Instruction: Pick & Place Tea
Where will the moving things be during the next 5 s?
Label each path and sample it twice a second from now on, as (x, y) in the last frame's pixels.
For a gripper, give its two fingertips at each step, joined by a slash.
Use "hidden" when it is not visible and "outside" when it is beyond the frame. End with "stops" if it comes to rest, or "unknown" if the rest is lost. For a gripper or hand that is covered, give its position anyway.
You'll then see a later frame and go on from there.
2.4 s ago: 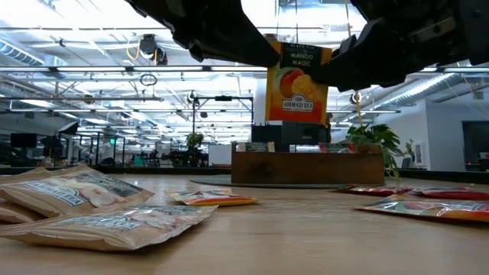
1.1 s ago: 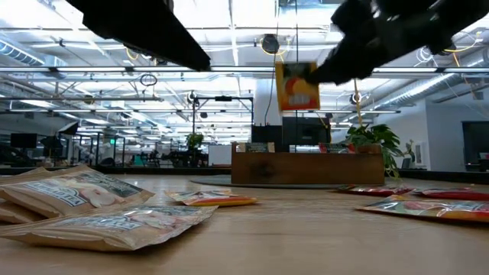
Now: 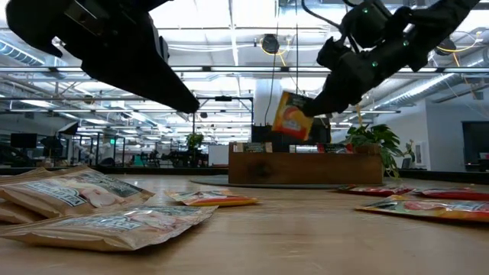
orange mango tea packet: (295, 116) (301, 116) (305, 143) (302, 144) (301, 144) (305, 144) (304, 148) (303, 153) (302, 158) (301, 163) (300, 164)
robot's left gripper: (201, 111)/(201, 111) (210, 106)/(210, 106) (210, 106)/(210, 106) (209, 107)/(208, 107) (216, 108)/(215, 108) (217, 110)/(217, 110) (224, 114)/(224, 114) (225, 115)/(225, 115) (223, 116)/(223, 116) (215, 115)/(215, 114) (65, 124)/(58, 119)
robot's right gripper: (300, 115)/(300, 115) (305, 115)/(305, 115) (302, 134)/(302, 134) (305, 146)/(305, 146) (306, 145)/(306, 145) (309, 144)/(309, 144) (307, 147)/(307, 147) (301, 148)/(300, 149) (290, 137)/(290, 138) (287, 101)/(286, 102) (271, 79)/(265, 82)

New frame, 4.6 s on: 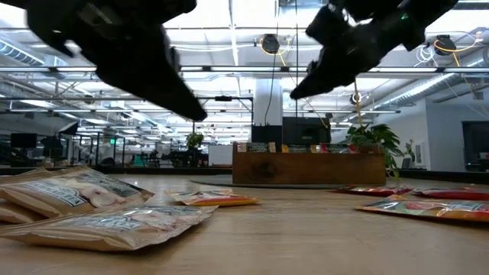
beige apple tea packet: (73, 192) (73, 192) (73, 192) (87, 192) (105, 193) (109, 193) (118, 192) (134, 190) (162, 161) (231, 90) (258, 124)
beige apple tea packet: (116, 226) (116, 226) (116, 226) (118, 226) (121, 227) (122, 227) (127, 227) (137, 229) (144, 230) stops
orange mango tea packet: (212, 198) (212, 198) (212, 198) (212, 198) (212, 197) (209, 195) (210, 194) (217, 194) (224, 193) (244, 193) (244, 193)
robot's left gripper: (205, 120)/(204, 120) (21, 113)/(11, 106) outside (20, 202)/(9, 202) (46, 201)/(39, 201) (67, 192)/(61, 192) (69, 212)/(64, 214) (75, 225)/(70, 227) (88, 212)/(82, 214) (97, 204)/(91, 207) (84, 206)/(78, 209)
robot's right gripper: (289, 93)/(287, 96) (257, 90)/(252, 93) (158, 157)/(156, 161) (155, 154)/(153, 166) (161, 166)/(159, 177) (160, 180)/(158, 190) (145, 192)/(142, 203) (147, 200)/(145, 204) (169, 151)/(169, 151) (236, 85)/(236, 85) (259, 117)/(259, 117)

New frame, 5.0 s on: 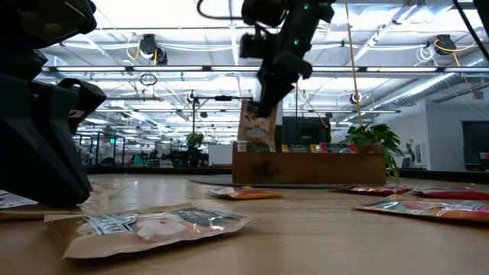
beige apple tea packet: (258, 124) (259, 147) (258, 151) (258, 157) stops
robot's left gripper: (84, 206)/(78, 209) (84, 206)/(77, 209) (84, 205)/(78, 208) (85, 203)/(78, 206) (99, 190)/(91, 193) (244, 96)/(244, 95) (264, 103)/(264, 101) (268, 119)/(268, 119) (271, 117)/(271, 116) (271, 117)/(270, 115) (287, 99)/(288, 96)
robot's right gripper: (259, 117)/(259, 117) (257, 143)/(257, 143) (257, 145)/(256, 145) (257, 131)/(256, 129) (281, 61)/(275, 65) (346, 32)/(345, 32) (343, 52)/(343, 52) (340, 68)/(339, 69) (346, 71)/(346, 71) (374, 146)/(374, 146) (382, 178)/(382, 178)

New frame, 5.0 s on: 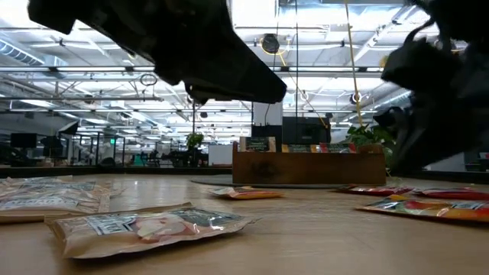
red strawberry tea packet: (374, 191) (374, 191) (367, 192) (359, 192) (351, 193) (348, 189) (345, 185) (346, 185) stops
robot's left gripper: (287, 99)/(288, 96) (285, 113)/(286, 111) (273, 133)/(275, 131) (265, 148)/(267, 147) (321, 157)/(324, 156) (307, 165)/(323, 161) (302, 173)/(326, 164) (296, 179)/(327, 163) (295, 185)/(329, 162) (297, 183)/(327, 163) (299, 181)/(329, 162)
robot's right gripper: (382, 178)/(382, 178) (372, 192)/(372, 192) (375, 194)/(375, 194) (362, 198)/(362, 198) (355, 142)/(355, 142) (371, 181)/(371, 181) (376, 210)/(376, 210) (383, 223)/(383, 223) (403, 240)/(403, 240) (390, 223)/(390, 223) (381, 212)/(381, 212)

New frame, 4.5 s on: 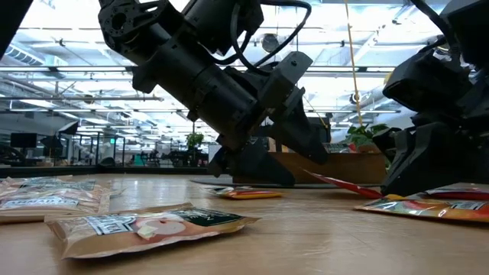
orange mango tea packet: (244, 193) (244, 193) (244, 193) (244, 193) (247, 193) (245, 193) (240, 193) (235, 194) (230, 195) stops
red strawberry tea packet: (347, 186) (349, 188) (350, 190) (352, 192) (331, 188) (296, 190) (297, 184) (302, 152) (306, 119) (315, 102) (315, 102)
robot's left gripper: (297, 183)/(327, 163) (299, 181)/(329, 162) (300, 182)/(329, 162) (300, 182)/(329, 162) (304, 196)/(334, 177) (302, 199)/(328, 183) (273, 200)/(291, 187) (290, 185)/(291, 184) (296, 118)/(296, 117) (312, 91)/(312, 91) (309, 94)/(310, 94)
robot's right gripper: (390, 223)/(390, 223) (381, 212)/(381, 212) (375, 208)/(375, 208) (371, 200)/(371, 200) (362, 231)/(362, 231) (366, 255)/(366, 255) (367, 257)/(367, 257) (358, 245)/(358, 245) (372, 96)/(364, 99) (345, 71)/(322, 87) (321, 79)/(307, 90)

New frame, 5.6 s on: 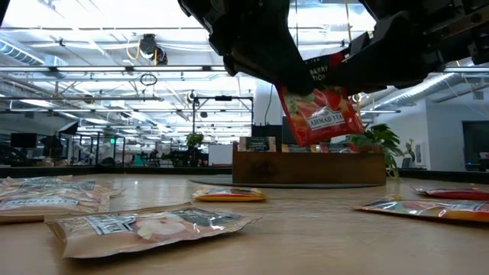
red strawberry tea packet: (319, 100) (319, 115) (322, 117) (320, 124) (324, 123) (325, 125) (327, 126) (336, 117) (346, 108) (344, 128) (342, 148)
robot's left gripper: (312, 93)/(312, 93) (296, 102)/(304, 96) (299, 99)/(303, 97) (293, 106)/(293, 106) (299, 105)/(299, 105) (299, 106)/(299, 106) (298, 106)/(299, 106) (259, 98)/(261, 95) (243, 77)/(237, 71) (248, 78)/(243, 72) (253, 82)/(250, 78)
robot's right gripper: (321, 81)/(320, 81) (323, 98)/(323, 98) (327, 98)/(327, 98) (336, 79)/(330, 81) (334, 68)/(317, 79) (323, 89)/(313, 95) (320, 93)/(320, 93) (330, 113)/(330, 113) (347, 93)/(347, 93) (345, 126)/(345, 126) (346, 135)/(346, 135)

